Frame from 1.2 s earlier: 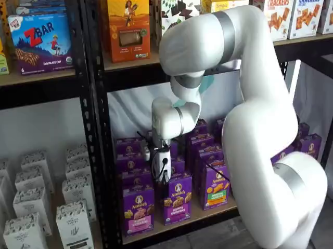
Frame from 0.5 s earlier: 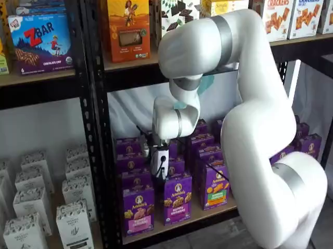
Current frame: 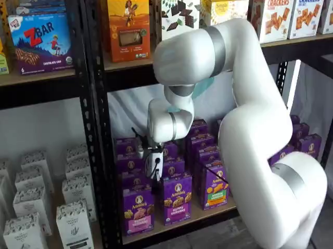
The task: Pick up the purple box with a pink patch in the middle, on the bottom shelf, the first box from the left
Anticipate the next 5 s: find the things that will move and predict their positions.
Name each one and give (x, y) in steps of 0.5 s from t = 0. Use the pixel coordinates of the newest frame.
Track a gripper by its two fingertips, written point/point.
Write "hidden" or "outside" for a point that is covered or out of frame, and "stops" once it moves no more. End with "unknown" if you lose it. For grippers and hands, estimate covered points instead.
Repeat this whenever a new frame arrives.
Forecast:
purple box with pink patch: (138, 211) (138, 211) (138, 211) (138, 212) (138, 213) (138, 212) (138, 213) (140, 213) (141, 214) (142, 215) (149, 212)
white gripper with black fingers: (156, 194)/(151, 184) (152, 199)/(148, 188) (150, 205)/(146, 194) (150, 207)/(146, 197) (149, 208)/(145, 198) (148, 208)/(145, 201) (147, 207)/(145, 203) (148, 207)/(146, 203) (149, 207)/(147, 203) (150, 207)/(149, 203) (156, 203)/(155, 199)

